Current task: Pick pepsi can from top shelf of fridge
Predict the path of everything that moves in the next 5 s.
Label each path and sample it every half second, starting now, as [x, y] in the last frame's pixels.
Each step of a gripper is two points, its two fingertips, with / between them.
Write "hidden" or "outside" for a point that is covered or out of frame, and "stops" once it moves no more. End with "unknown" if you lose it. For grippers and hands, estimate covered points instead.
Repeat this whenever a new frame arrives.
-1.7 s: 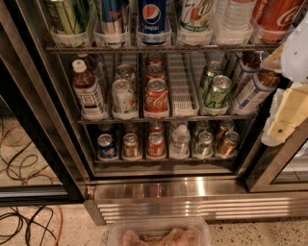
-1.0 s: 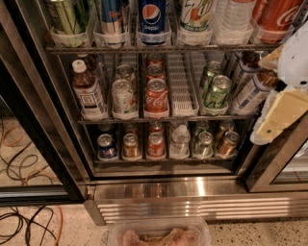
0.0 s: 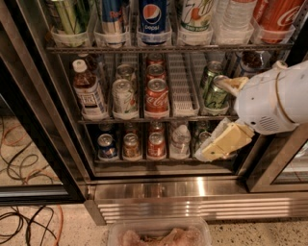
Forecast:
robot gripper: [198, 156]/[217, 81] [160, 169]/[199, 104] [123, 181]/[181, 126] [111, 164]/[177, 123] [100, 147]/[173, 119] [106, 122]/[183, 111] [123, 110]/[199, 106] [124, 113]/[200, 103] [106, 118]/[183, 95] [92, 123]/[169, 92] [76, 129]/[155, 91]

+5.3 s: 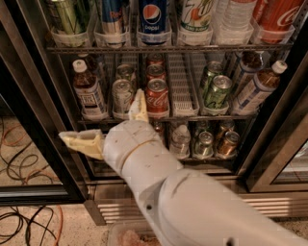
robot gripper: [60, 135]/[140, 90] [62, 132]/[141, 90] [64, 129]/[143, 89] [62, 121]/[142, 81] [61, 113]/[141, 73] [63, 104]/[144, 67] [73, 93]/[156, 64] [75, 86]/[159, 60] [83, 74]/[168, 53] [94, 60]/[182, 44] [106, 46]/[195, 35]

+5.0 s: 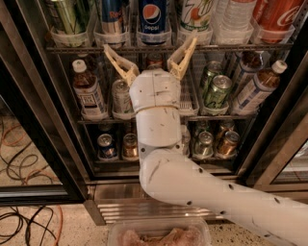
robot gripper: [106, 46]/[195, 35] [121, 37]/[178, 27] [123, 37]/[176, 27] [119, 38]/[180, 26] [123, 31]/[174, 22] [116, 28]/[171, 17] [118, 17]/[176, 8] [126, 5]/[190, 1] [120, 8]/[197, 3] [135, 2]/[179, 1] [140, 0]/[172, 0]

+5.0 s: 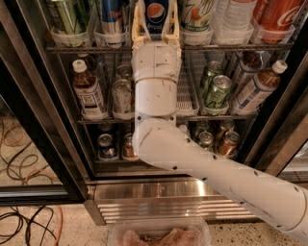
blue pepsi can: [155, 17] [155, 18] [154, 19] [154, 19] [154, 19] [154, 19] [154, 19] [153, 18] [153, 18] [152, 17] [153, 12]
robot gripper: [140, 0]/[172, 0] [139, 3]/[173, 1] [135, 7]/[175, 3] [130, 10]/[177, 5] [125, 13]/[180, 8] [123, 9]/[178, 3] [126, 4]/[179, 0] [131, 2]/[175, 0] stops

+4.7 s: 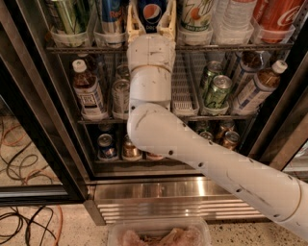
blue pepsi can: [152, 17] [153, 9] [153, 8] [152, 10] [152, 12] [154, 12] [157, 12] [155, 17] [152, 25] [147, 34] [134, 57]
robot gripper: [133, 0]/[173, 0] [132, 0]/[174, 0] [131, 0]/[175, 0] [130, 0]/[174, 0] [128, 0]/[174, 0] [130, 0]/[177, 0] [132, 0]/[180, 0] [131, 8]/[179, 2] [129, 17]/[175, 5] [124, 29]/[171, 15] [109, 61]/[157, 42]

